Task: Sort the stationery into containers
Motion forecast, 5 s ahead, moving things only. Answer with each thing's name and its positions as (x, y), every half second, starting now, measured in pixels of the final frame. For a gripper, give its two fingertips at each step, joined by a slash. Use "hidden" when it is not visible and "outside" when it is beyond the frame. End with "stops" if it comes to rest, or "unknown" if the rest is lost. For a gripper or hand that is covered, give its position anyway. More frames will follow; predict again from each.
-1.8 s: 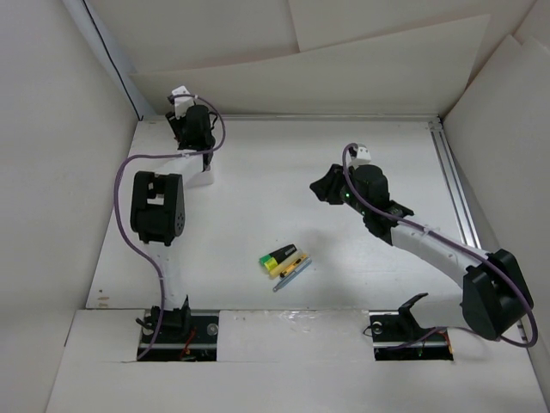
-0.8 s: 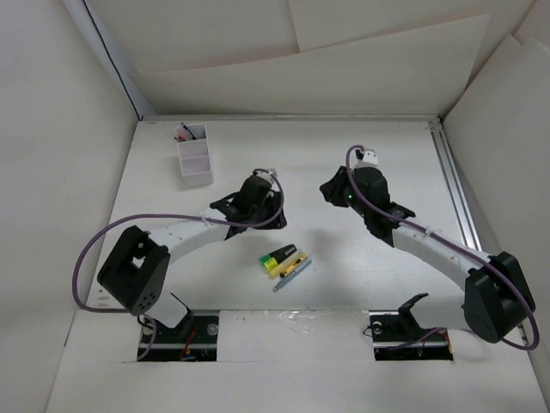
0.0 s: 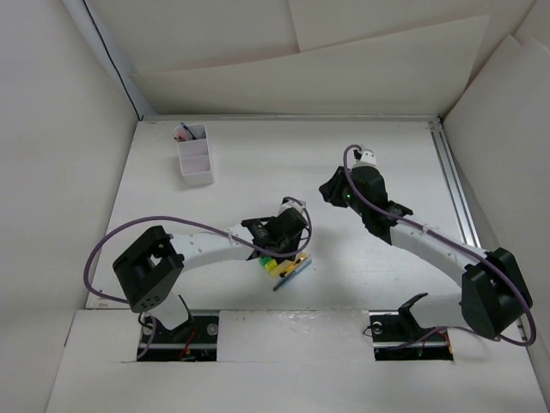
green-capped black highlighter: (277, 254) (274, 251) (268, 241) (259, 224) (225, 160) hidden hidden hidden (199, 146) (201, 150) (201, 151)
left gripper: (275, 252)/(286, 257) (274, 248)/(281, 253) (266, 239)/(274, 242) (255, 224)/(264, 224) (220, 159)/(228, 156) (196, 132)/(204, 130) (188, 131)/(197, 129) (189, 134)/(198, 132) (192, 141)/(202, 139) (191, 145)/(204, 144) (199, 129)/(213, 127)
right gripper: (319, 188)/(327, 201) (318, 189)/(325, 201) (317, 189)/(325, 201) (316, 190)/(324, 201) (313, 191)/(322, 203) (310, 196)/(319, 206) (306, 196)/(316, 206) stops

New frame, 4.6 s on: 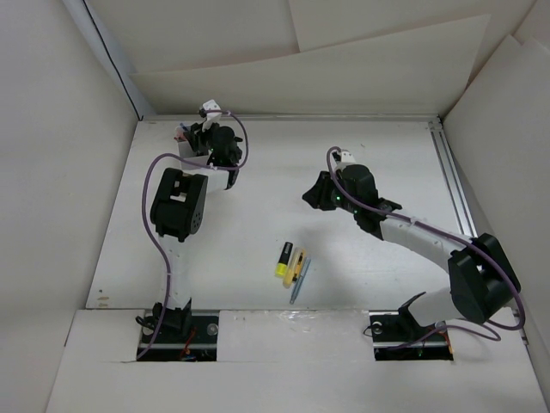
yellow-capped black highlighter: (284, 259) (284, 259) (284, 259) (284, 259) (284, 259) (284, 259) (284, 259) (283, 255) (276, 238) (234, 161) hidden
left gripper: (191, 145)/(205, 145) (202, 127)/(216, 125) (235, 135)/(249, 130) (260, 203)/(274, 200) (277, 231)/(293, 233) (278, 238)/(292, 242) (281, 243)/(294, 246) (283, 242)/(292, 245) (273, 226)/(282, 227) (215, 146)/(223, 142) (168, 121)/(178, 120)
right gripper: (302, 197)/(314, 207) (304, 193)/(316, 206) (313, 186)/(323, 201) (317, 185)/(326, 200) (318, 184)/(326, 199) (318, 184)/(326, 199) (318, 184)/(326, 199) stops

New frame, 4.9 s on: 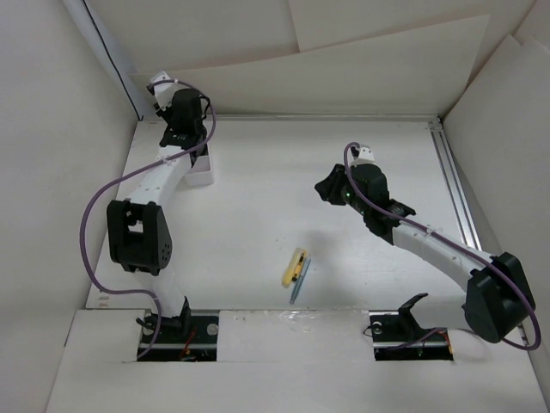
yellow-capped black highlighter: hidden hidden (186, 136) hidden hidden hidden (187, 157) stops
pale yellow marker: (292, 267) (292, 267) (292, 267) (292, 267) (292, 267) (292, 267) (292, 267) (292, 266) (291, 263) (289, 260) (284, 249)
left gripper: (167, 119)/(176, 118) (176, 131)/(186, 130) (181, 134)/(189, 132) (194, 133)/(204, 130) (215, 129)/(228, 124) (240, 144)/(255, 139) (280, 232)/(294, 232) (290, 257)/(304, 261) (290, 254)/(300, 257) (288, 251)/(298, 254) (282, 239)/(292, 241)

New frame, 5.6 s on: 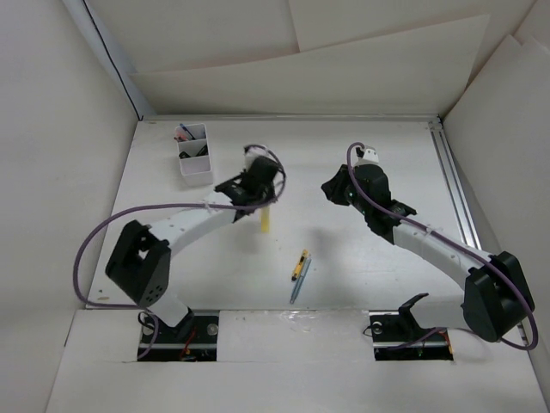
pale yellow marker: (265, 213) hidden hidden hidden (188, 139) hidden hidden hidden (188, 150) stops
left gripper: (260, 203)/(270, 203) (187, 135)/(196, 135) (181, 123)/(189, 122) (182, 126)/(190, 125) (183, 134)/(192, 132) (183, 125)/(195, 124) (206, 112)/(220, 107) (247, 170)/(262, 168) (288, 228)/(303, 229) (295, 245)/(309, 248) (300, 255)/(311, 260)

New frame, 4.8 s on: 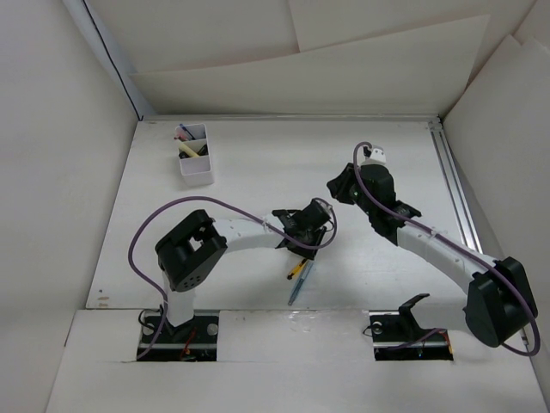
yellow and black utility knife: (298, 267) (298, 266) (291, 255) (270, 222) (266, 194) (265, 187) (265, 186) (266, 185) (265, 184) stops
left gripper: (300, 255)/(313, 260) (300, 255)/(309, 259) (291, 246)/(299, 248) (259, 206)/(267, 206) (225, 152)/(233, 150) (256, 178)/(267, 172) (258, 181)/(267, 176) (261, 181)/(269, 177) (263, 180)/(270, 179) (264, 182)/(273, 182) (264, 185)/(277, 184)

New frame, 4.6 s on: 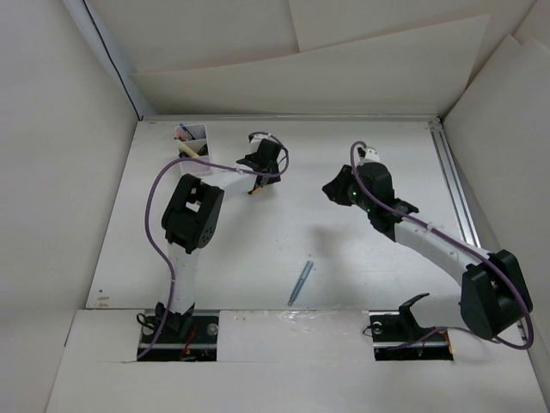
yellow and black utility knife: (261, 187) (263, 188) hidden hidden (267, 198) (268, 199) (270, 200) (270, 197) hidden hidden hidden
left gripper: (264, 182)/(275, 182) (264, 185)/(277, 184) (269, 188)/(284, 187) (270, 191)/(285, 189) (273, 194)/(288, 193) (273, 195)/(287, 197) (270, 195)/(279, 198) (268, 193)/(276, 195) (225, 158)/(232, 158) (165, 138)/(172, 138) (170, 141)/(177, 140)

